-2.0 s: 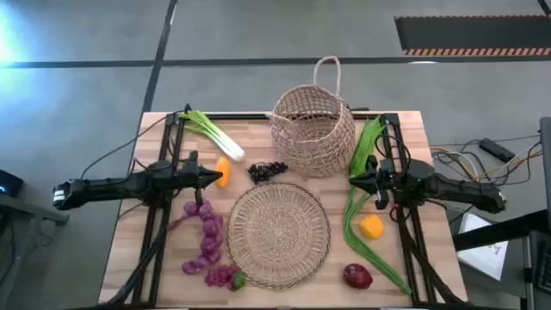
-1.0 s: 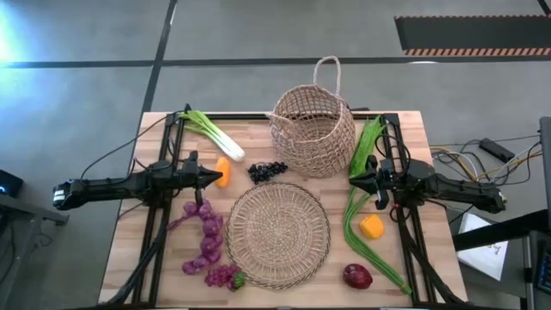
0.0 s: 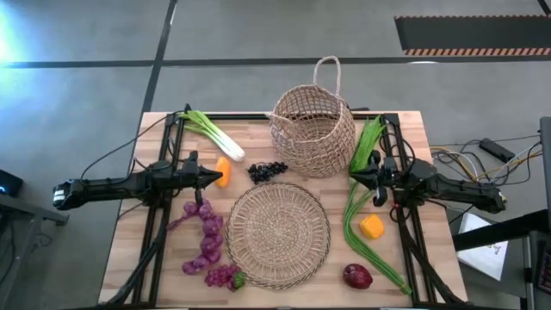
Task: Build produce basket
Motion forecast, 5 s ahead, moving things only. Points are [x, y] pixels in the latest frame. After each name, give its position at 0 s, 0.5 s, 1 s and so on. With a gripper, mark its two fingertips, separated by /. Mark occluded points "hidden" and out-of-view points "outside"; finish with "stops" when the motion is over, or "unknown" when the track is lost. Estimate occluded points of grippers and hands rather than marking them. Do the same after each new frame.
wicker basket with handles: [313, 129] [313, 129] [313, 129] [313, 129] [313, 129] [312, 130] [312, 130] [312, 130] [312, 130] [312, 129] [294, 140]
robot's right gripper: [345, 177]/[345, 176] [343, 173]/[343, 171] [294, 154]/[297, 145] [264, 136]/[271, 124] [273, 125]/[281, 109] [284, 119]/[294, 103] [282, 130]/[287, 116] [280, 137]/[284, 119] [279, 137]/[282, 122] [277, 120]/[277, 119] [279, 114]/[279, 113]

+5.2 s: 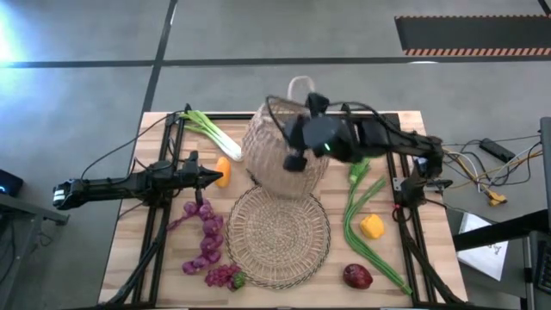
wicker basket with handles: [285, 145] [275, 186] [265, 228] [268, 225] [270, 223] [269, 230] stops
round woven tray: [277, 235] [281, 230] [285, 226] stops
robot's right gripper: [281, 128]/[281, 127] [286, 198]/[287, 197] [269, 235]/[269, 234] [269, 240]/[270, 232] [289, 274]/[290, 258] [340, 305]/[343, 298] [343, 304]/[349, 291] [358, 291]/[365, 267] [362, 282]/[366, 259] [353, 281]/[354, 258] [357, 280]/[356, 257]

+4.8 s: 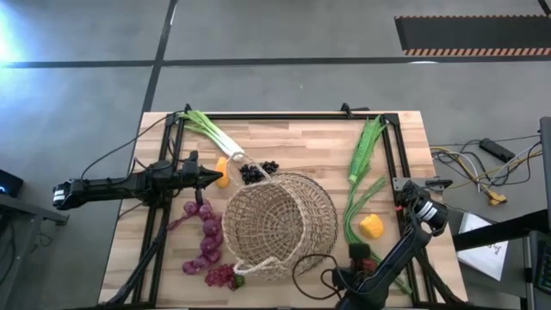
dark red onion: [362, 270] [364, 271] [367, 271] [376, 269] [381, 269] [373, 270] [352, 268] [303, 253] [261, 216] [256, 216] [259, 219]
robot's right gripper: [356, 280]/[356, 257] [363, 283]/[361, 259] [370, 286]/[371, 262] [377, 284]/[379, 261] [383, 282]/[384, 260] [380, 283]/[382, 264] [339, 281]/[345, 260] [292, 262]/[297, 236] [254, 222]/[258, 199] [253, 227]/[255, 206] [253, 226]/[255, 206]

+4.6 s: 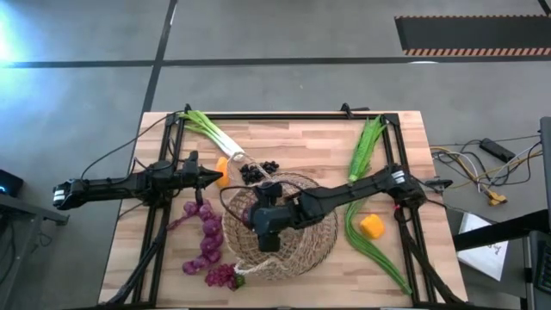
dark red onion: [256, 217] [260, 220] [264, 222] [266, 223] [267, 222] [267, 221] [265, 220] [263, 218] stops
robot's right gripper: [253, 226]/[255, 205] [255, 228]/[257, 209] [261, 241]/[258, 222] [262, 240]/[259, 222] [261, 238]/[259, 220] [264, 239]/[262, 217] [258, 238]/[257, 216] [258, 234]/[257, 212] [254, 234]/[254, 212] [248, 234]/[249, 212] [250, 221]/[254, 199]

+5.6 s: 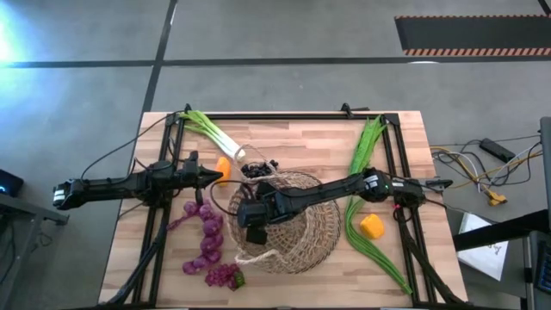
wicker basket with handles: [272, 222] [272, 222] [272, 222] [272, 222] [273, 221] [274, 215] [276, 210] stops
round woven tray: [289, 222] [289, 222] [289, 222] [289, 222] [289, 221] [290, 216] [291, 210] stops
robot's right gripper: [249, 223]/[255, 202] [253, 224]/[259, 201] [257, 231]/[261, 205] [288, 273]/[288, 238] [314, 251]/[329, 228] [327, 204]/[345, 187] [333, 170]/[355, 158] [355, 134]/[377, 133] [353, 133]/[373, 134] [353, 146]/[373, 143] [357, 135]/[360, 134]

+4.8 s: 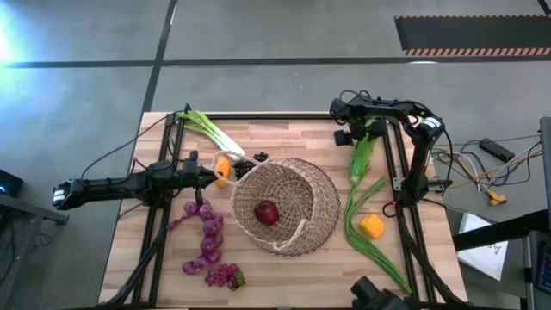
corn in green husk: [364, 149] [362, 139] [331, 108] [292, 167] [260, 181] [238, 187] [234, 187] [235, 186] [239, 186] stops
robot's right gripper: [354, 143]/[368, 140] [354, 127]/[355, 127] [326, 102]/[327, 102] [289, 173]/[289, 172] [260, 188]/[260, 187] [228, 194]/[229, 194] [228, 192]/[228, 192] [230, 187]/[230, 187] [233, 188]/[234, 188] [234, 197]/[237, 190] [235, 209]/[240, 193]

